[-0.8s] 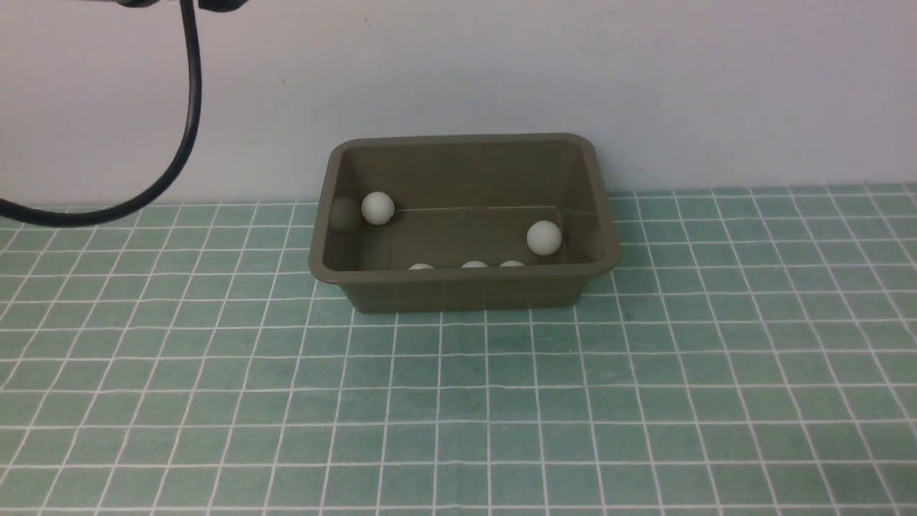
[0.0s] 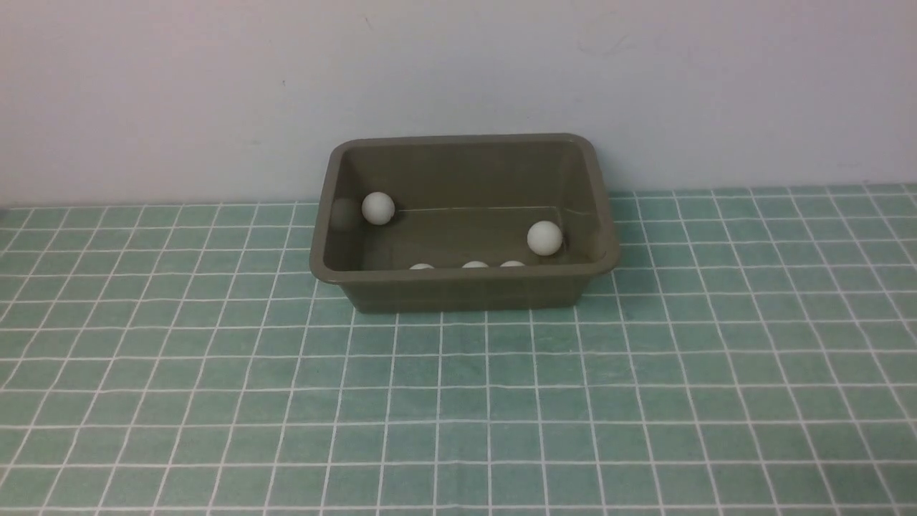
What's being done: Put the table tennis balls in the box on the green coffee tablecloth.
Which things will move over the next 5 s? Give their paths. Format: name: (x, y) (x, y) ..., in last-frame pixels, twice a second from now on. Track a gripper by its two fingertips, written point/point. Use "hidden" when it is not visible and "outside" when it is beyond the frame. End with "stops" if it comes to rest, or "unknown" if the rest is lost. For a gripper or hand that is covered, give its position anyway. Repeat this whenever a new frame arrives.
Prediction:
robot's left gripper: outside/(47, 419) outside outside outside stops

